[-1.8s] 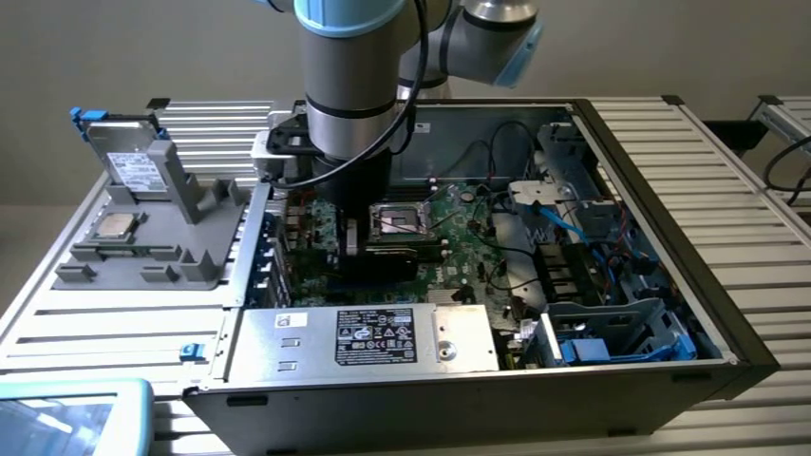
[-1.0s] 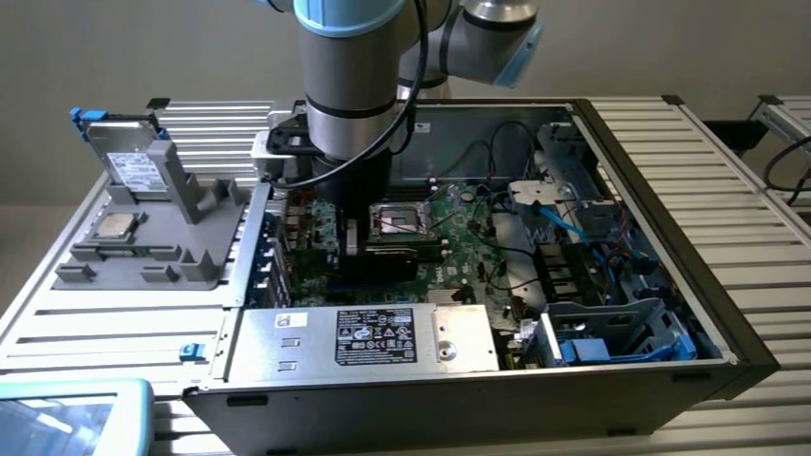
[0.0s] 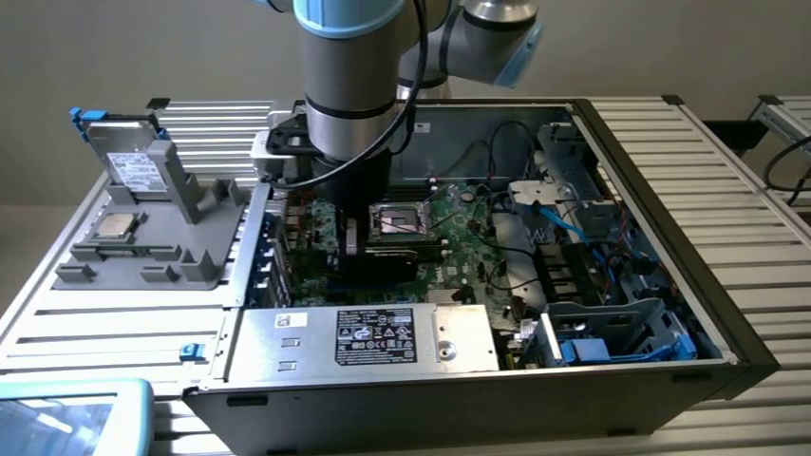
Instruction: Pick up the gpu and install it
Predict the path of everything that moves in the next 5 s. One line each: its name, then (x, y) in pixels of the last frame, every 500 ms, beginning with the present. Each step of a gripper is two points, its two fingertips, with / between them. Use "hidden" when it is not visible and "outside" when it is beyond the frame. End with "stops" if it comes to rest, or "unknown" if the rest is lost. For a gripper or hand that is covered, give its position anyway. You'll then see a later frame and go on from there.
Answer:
gripper: (354, 256)/(353, 270) (354, 252)/(353, 273) (353, 251)/(353, 272) (353, 249)/(353, 270) (353, 248)/(353, 268) (353, 247)/(353, 268) (353, 243)/(352, 264) (352, 237)/(352, 258) (352, 236)/(352, 253) (352, 243)/(352, 245) (352, 244)/(351, 245)

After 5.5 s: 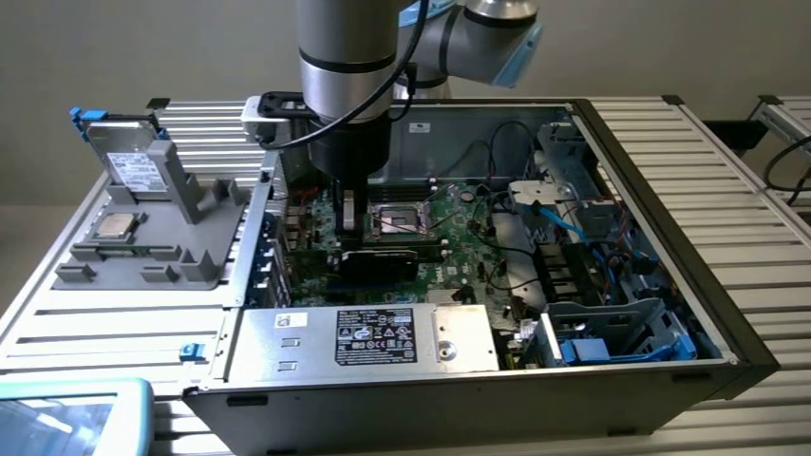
gripper: (352, 244)/(352, 245) (352, 244)/(352, 245) (349, 244)/(349, 245) (338, 245)/(338, 246) stops

